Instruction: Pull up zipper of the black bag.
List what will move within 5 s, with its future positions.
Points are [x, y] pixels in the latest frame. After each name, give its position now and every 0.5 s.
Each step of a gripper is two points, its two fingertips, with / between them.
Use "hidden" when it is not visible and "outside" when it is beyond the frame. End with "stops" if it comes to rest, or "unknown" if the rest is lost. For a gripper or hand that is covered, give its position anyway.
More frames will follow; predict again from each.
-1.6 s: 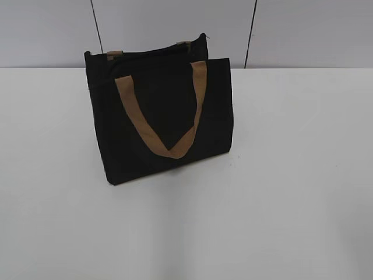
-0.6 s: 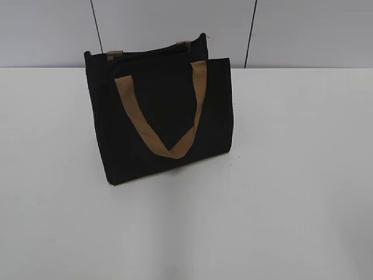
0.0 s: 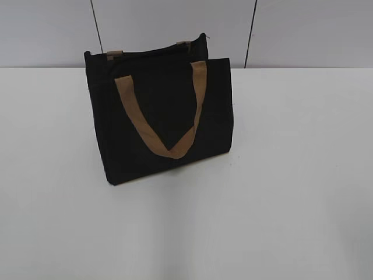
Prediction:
metal zipper pull with ring: hidden hidden hidden hidden hidden hidden hidden hidden [75, 80] [74, 76] [74, 65]
robot's left gripper: outside outside outside outside [3, 85]/[36, 88] [69, 125]/[93, 132] [89, 127]/[108, 132] [103, 126]/[114, 129] [104, 116]/[105, 117] [72, 92]/[73, 92] [27, 45]/[28, 46]

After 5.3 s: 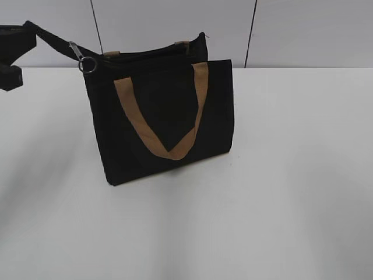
metal zipper pull with ring: [83, 58] [82, 58] [83, 57] [83, 58] [82, 57] [83, 55] [81, 55] [82, 50] [96, 46] [127, 52] [150, 50]
robot's right gripper: outside [350, 92]/[365, 78] [223, 77]/[237, 63] [117, 61]/[132, 49] [84, 74]/[98, 61] [84, 78]/[98, 65] [86, 72]/[94, 65] [90, 61]/[90, 61] [113, 56]/[113, 56] [143, 58]/[143, 58] [164, 61]/[164, 61]

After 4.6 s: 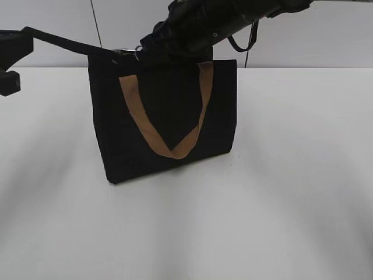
metal zipper pull with ring: [131, 52] [153, 49] [175, 46] [197, 43] [199, 43] [194, 54] stops
robot's left gripper: [26, 39]/[27, 40] [25, 42]/[26, 43] [22, 43]/[23, 44] [21, 45]/[22, 45] [21, 45]/[22, 45] [14, 35]/[33, 43] outside/[2, 69] outside/[0, 104] outside/[5, 117] outside outside
robot's right gripper: [146, 59]/[146, 59] [167, 60]/[167, 60] [186, 55]/[186, 55] [209, 44]/[209, 44] [212, 43]/[212, 43] [204, 44]/[220, 42] [239, 57]/[255, 48] [290, 80]/[312, 73] [344, 78]/[370, 77] outside outside

